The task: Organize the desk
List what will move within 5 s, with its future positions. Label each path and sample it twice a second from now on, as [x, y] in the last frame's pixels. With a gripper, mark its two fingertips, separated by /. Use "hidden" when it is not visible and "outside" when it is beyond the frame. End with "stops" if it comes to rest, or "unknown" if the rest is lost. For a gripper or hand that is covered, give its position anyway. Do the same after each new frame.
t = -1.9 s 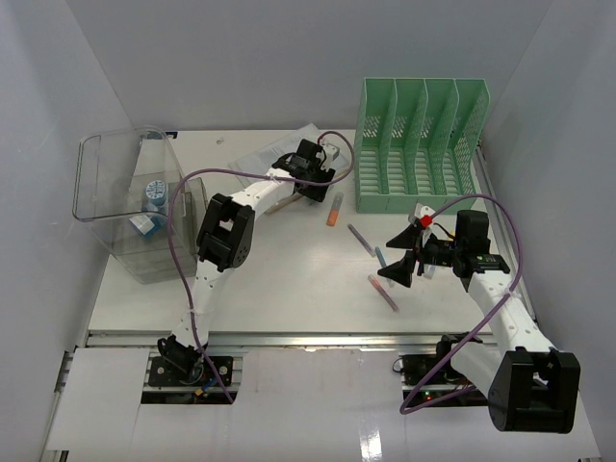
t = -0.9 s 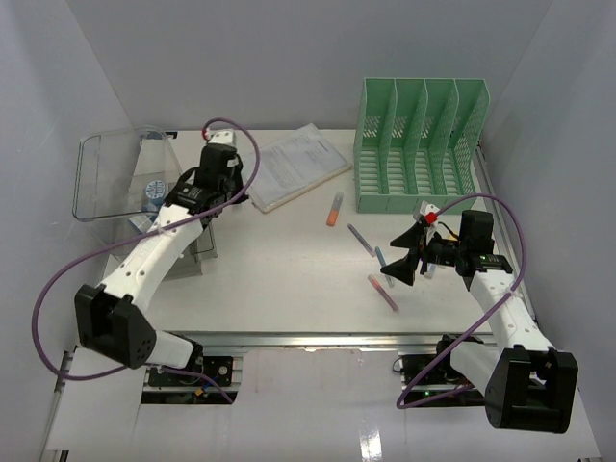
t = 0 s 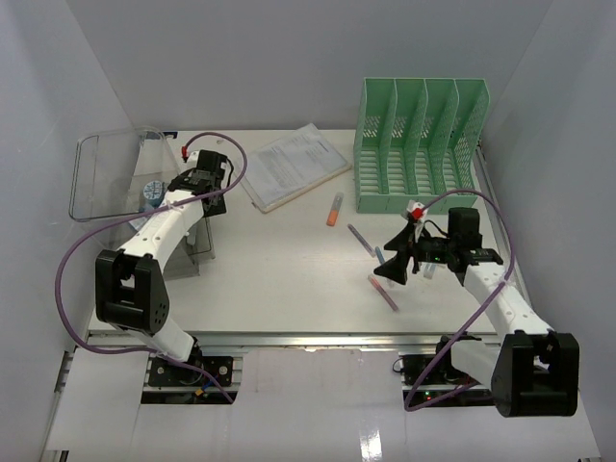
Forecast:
orange highlighter: [334, 209] [334, 209] [334, 209] [338, 210] [275, 212] [236, 211] [212, 207] [194, 209] [193, 221] stops
robot's left gripper: [184, 216]/[207, 211] [211, 203]/[242, 198] [221, 227]/[247, 224] [208, 244]/[233, 241] [192, 245]/[216, 244] [176, 237]/[200, 237] [177, 234]/[201, 231] [180, 236]/[202, 233] [180, 237]/[201, 234] [187, 241]/[208, 239] [215, 263]/[232, 266]
robot's right gripper: [374, 269]/[383, 247] [326, 220]/[348, 209] [322, 203]/[350, 201] [337, 207]/[346, 207] [286, 221]/[291, 218] [195, 197]/[200, 195] [200, 205]/[204, 206] [188, 202]/[193, 203] [181, 212]/[194, 212] [206, 204]/[216, 186] [396, 207]/[420, 198]

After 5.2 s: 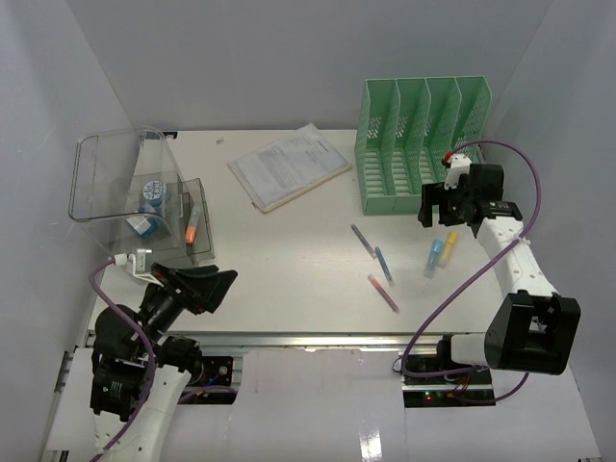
yellow highlighter: [448, 248] [448, 248] [448, 248] [448, 248] [444, 245] [426, 226] [362, 246] [345, 254] [344, 253] [342, 254] [333, 252]
robot's left gripper: [217, 265]/[235, 269] [223, 273]/[241, 280] [224, 278]/[243, 284] [225, 282]/[244, 287] [230, 284]/[246, 288] [254, 282]/[262, 280] [264, 265]/[272, 262] [306, 256]/[319, 254] [335, 247]/[347, 246] [333, 242]/[342, 241] [332, 244]/[338, 243]
robot's right gripper: [418, 217]/[447, 213] [432, 243]/[460, 245] [450, 249]/[463, 251] [440, 244]/[456, 248] [444, 247]/[451, 249] [425, 230]/[431, 229] [359, 249]/[360, 244] [341, 257]/[342, 251] [340, 256]/[341, 250] [339, 258]/[341, 251] [338, 263]/[342, 244]

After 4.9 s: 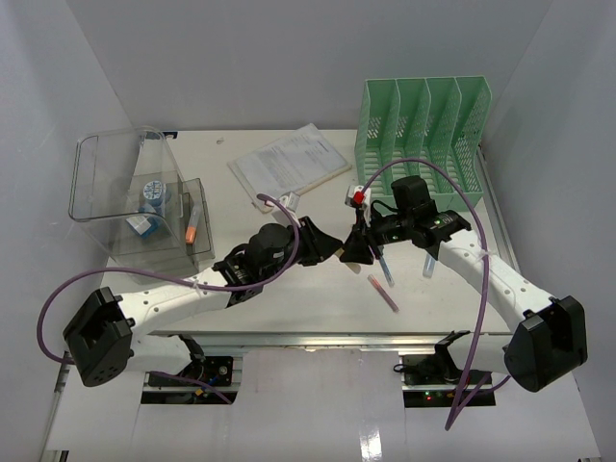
yellow highlighter: [342, 255] [298, 241] [227, 220] [196, 216] [202, 231] stops
blue highlighter: [432, 259] [432, 259] [432, 259] [432, 259] [432, 259] [432, 259] [432, 259] [435, 257] [415, 245] [400, 227] [396, 231]
robot's left gripper: [335, 243]/[341, 242] [289, 226]/[298, 226] [196, 209]/[205, 208] [192, 201]/[200, 201] [187, 210]/[210, 211] [217, 202]/[243, 200] [246, 257]/[264, 259] [256, 269]/[268, 271] [293, 281]/[303, 282] [363, 256]/[384, 259] [388, 243]/[406, 245]
robot's right gripper: [339, 259]/[341, 248] [349, 264]/[356, 236] [368, 275]/[376, 250] [371, 273]/[379, 249] [377, 268]/[390, 246] [406, 250]/[436, 240] [425, 257]/[449, 257] [427, 253]/[440, 254] [413, 244]/[419, 244] [395, 220]/[401, 220] [391, 226]/[395, 226]

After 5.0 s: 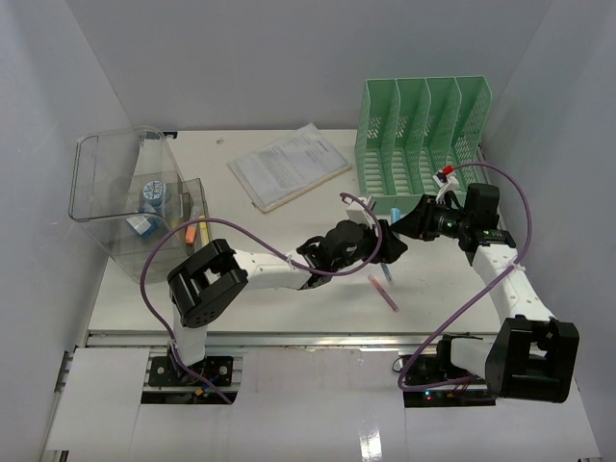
yellow highlighter: [203, 232] [203, 232] hidden hidden [203, 232] [203, 232] [197, 234] [190, 236] hidden hidden hidden
blue highlighter: [396, 231] [396, 234] hidden hidden hidden [197, 231] hidden hidden hidden hidden hidden
shallow clear drawer: [192, 221] [192, 221] [192, 221] [192, 221] [192, 221] [192, 221] [186, 223] [180, 224] [175, 225] stops
robot's left gripper: [387, 243]/[406, 246] [396, 246]/[401, 247] [318, 257]/[323, 257] [211, 233]/[217, 232] [194, 221]/[200, 220] [186, 218]/[210, 216] [230, 211]/[238, 211] [209, 225]/[229, 223] [190, 223]/[216, 219] [196, 221]/[221, 216] [199, 223]/[210, 223]
robot's right gripper: [391, 226]/[395, 226] [388, 230]/[396, 229] [390, 241]/[404, 224] [395, 243]/[408, 227] [397, 245]/[409, 229] stops

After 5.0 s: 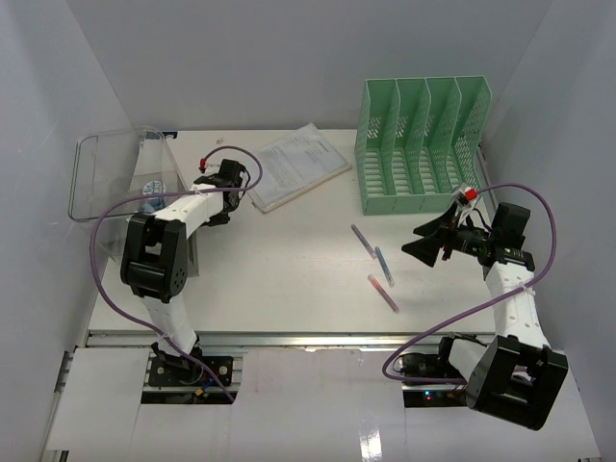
clear plastic organizer box: [136, 202] [135, 202] [133, 202] [130, 204] [122, 207] stops
shallow clear drawer: [171, 225] [163, 226] [158, 227] [155, 229] [149, 232] stops
deep clear drawer: [175, 238] [175, 238] [173, 238] [170, 240] [162, 241] [161, 242] [161, 243] [165, 242] [188, 238] stops
robot's left gripper: [197, 225]/[208, 224] [188, 222]/[200, 222] [185, 223]/[194, 224] [184, 223]/[185, 223] [179, 227]/[181, 228] [181, 229]/[182, 230] [213, 228]/[214, 228] [227, 223]/[252, 223] [305, 244]/[331, 238] [351, 235]/[370, 225] [351, 241]/[360, 236]
robot's right gripper: [402, 245]/[413, 230] [402, 246]/[412, 230] [402, 245]/[413, 230] [403, 245]/[413, 230] [404, 246]/[414, 229] [404, 246]/[414, 229] [405, 246]/[415, 229] [405, 248]/[416, 230] [407, 251]/[423, 234] stops

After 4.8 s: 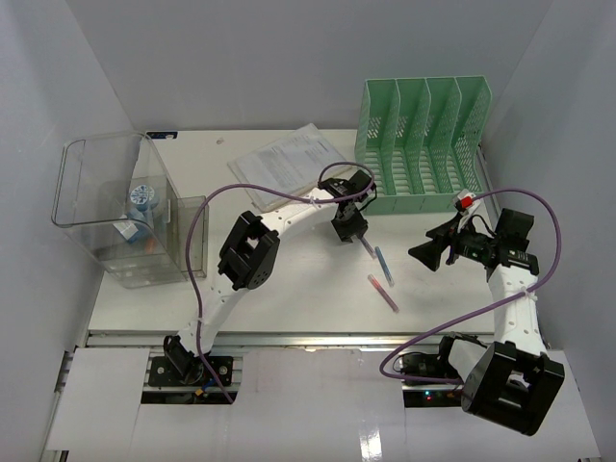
purple pen: [364, 242] [364, 242] [361, 242] [348, 248] [302, 262] hidden hidden hidden hidden hidden hidden
blue pen: [384, 267] [384, 267] [384, 267] [384, 267] [384, 267] [384, 267] [384, 267] hidden [384, 267] [385, 257] [387, 242]
robot's left gripper: [350, 241]/[360, 236] [349, 243]/[361, 236] [354, 243]/[365, 236] [349, 247]/[356, 244] [305, 263]/[307, 263] [211, 242]/[212, 242] [181, 237]/[194, 236] [211, 229]/[240, 223] [251, 265]/[269, 259] [266, 275]/[275, 270] [314, 288]/[327, 284]
robot's right gripper: [409, 249]/[425, 233] [409, 249]/[425, 233] [409, 249]/[425, 233] [409, 249]/[425, 232] [409, 249]/[425, 231] [408, 250]/[425, 233] [407, 255]/[421, 235] [375, 280]/[383, 256] [379, 265]/[399, 253] [381, 258]/[388, 254] [385, 252]/[387, 251]

